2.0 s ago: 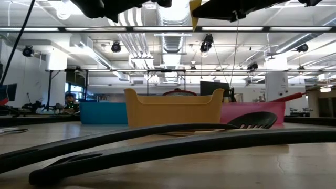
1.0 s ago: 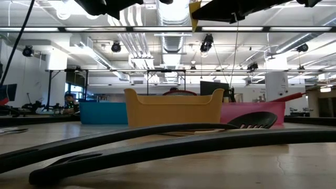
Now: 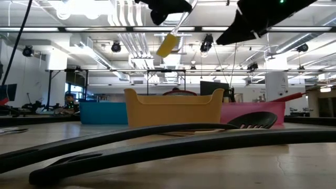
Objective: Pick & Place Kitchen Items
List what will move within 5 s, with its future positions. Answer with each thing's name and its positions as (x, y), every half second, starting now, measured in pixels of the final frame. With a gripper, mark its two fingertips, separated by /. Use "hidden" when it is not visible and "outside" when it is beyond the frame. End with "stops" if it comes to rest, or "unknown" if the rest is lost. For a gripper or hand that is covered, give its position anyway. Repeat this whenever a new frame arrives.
yellow spatula with clear handle: (177, 29) (173, 58) (172, 80) (175, 93) (175, 109) hidden hidden hidden hidden hidden hidden
robot's left gripper: (190, 11)/(190, 10) (192, 47)/(192, 46) (191, 70)/(191, 69) (192, 87)/(192, 86) (191, 104)/(191, 104) (191, 103)/(193, 100) (190, 74)/(192, 68) (188, 36)/(189, 26) (184, 0)/outside outside (72, 16)/(58, 9)
robot's right gripper: (216, 44)/(221, 44) (227, 51)/(231, 52) (228, 53)/(231, 53) (228, 54)/(232, 54) (228, 55)/(233, 55) (229, 56)/(233, 56) (230, 56)/(232, 56) (230, 56)/(232, 56) (230, 56)/(232, 56) (228, 54)/(231, 54) (228, 54)/(231, 54)

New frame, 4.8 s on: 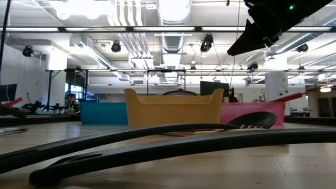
metal table knife: (7, 131) (7, 131) (7, 131) (7, 131) (4, 129) (16, 124) (69, 63) (118, 24) (139, 24) stops
robot's left gripper: outside (30, 57)/(9, 52) (11, 104)/outside outside outside (5, 148)/outside (89, 35)/(84, 37) outside outside outside outside
robot's right gripper: (228, 54)/(231, 54) (227, 54)/(231, 55) (228, 54)/(231, 55) (228, 55)/(231, 56) (228, 55)/(232, 56) (228, 55)/(231, 56) (229, 55)/(231, 56) (225, 50)/(227, 50) (202, 20)/(202, 21) (162, 13)/(167, 15) (134, 25)/(142, 25)

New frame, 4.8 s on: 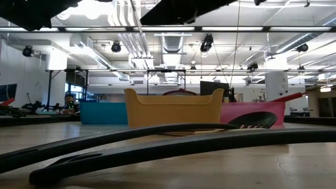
metal table knife: (140, 26) (140, 26) (140, 25) (148, 24) (171, 33) (190, 49) (198, 55) (199, 55) (199, 56) (198, 56) (189, 54)
robot's left gripper: outside outside outside outside outside (154, 26)/(150, 27) (174, 37)/(170, 38) (172, 50)/(168, 53) (173, 51)/(169, 53) (172, 52)/(170, 53) (167, 55)/(165, 56)
robot's right gripper: (142, 23)/(149, 24) (131, 25)/(138, 26) (135, 32)/(136, 32) (143, 32)/(145, 32) (191, 61)/(191, 61) (234, 75)/(234, 75) (239, 76)/(239, 76) (240, 76)/(240, 76) (237, 75)/(237, 75) (237, 75)/(236, 75) (234, 72)/(234, 73)

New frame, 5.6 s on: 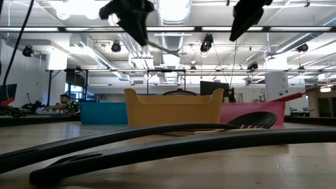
metal table knife: (162, 49) (133, 48) (123, 66) (117, 89) (117, 103) hidden hidden hidden hidden hidden hidden
robot's left gripper: (146, 45)/(144, 46) (118, 36)/(117, 36) (102, 70)/(102, 71) (102, 87)/(102, 87) (99, 105)/(99, 105) (97, 116)/(97, 116) (94, 112)/(96, 113) (101, 76)/(105, 74) (112, 31)/(113, 24) (110, 6)/outside (115, 27)/(111, 24)
robot's right gripper: (233, 34)/(231, 41) (255, 20)/(254, 26) (260, 17)/(260, 22) (260, 19)/(260, 21) (261, 20)/(260, 23) (261, 20)/(260, 24) (261, 19)/(260, 24) (261, 19)/(260, 25) (260, 18)/(259, 23) outside outside

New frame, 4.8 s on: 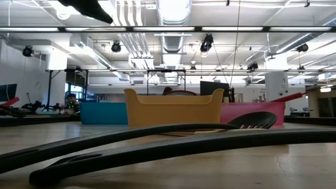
black solid serving spoon: (226, 143) (226, 143) (226, 143) (236, 152) (250, 163) (246, 156) (244, 149) (297, 90) hidden (286, 2) (251, 4)
black slotted spoon: (138, 133) (138, 133) (138, 133) (138, 133) (138, 133) (138, 133) (138, 133) (139, 123) (144, 127) stops
robot's left gripper: (112, 21)/(107, 17) (116, 30)/(112, 28) (114, 34)/(111, 32) (112, 37)/(108, 35) (112, 38)/(107, 36) (112, 38)/(107, 36) (112, 38)/(107, 36) (111, 39)/(107, 36) (116, 32)/(112, 29) outside outside
robot's right gripper: outside (230, 14)/(226, 18) (291, 56)/(269, 70) outside/(304, 150) outside/(329, 139) outside/(335, 130) outside outside outside outside outside

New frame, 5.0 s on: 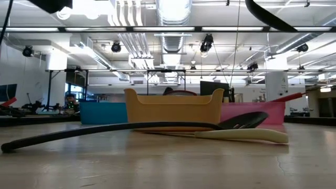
black solid serving spoon: (251, 4) (265, 2) (246, 4) (227, 9) (208, 15) (187, 32) (177, 36) (179, 22) (179, 19) (178, 20) (176, 24)
robot's right gripper: outside outside outside outside outside outside outside outside/(206, 0) outside outside outside

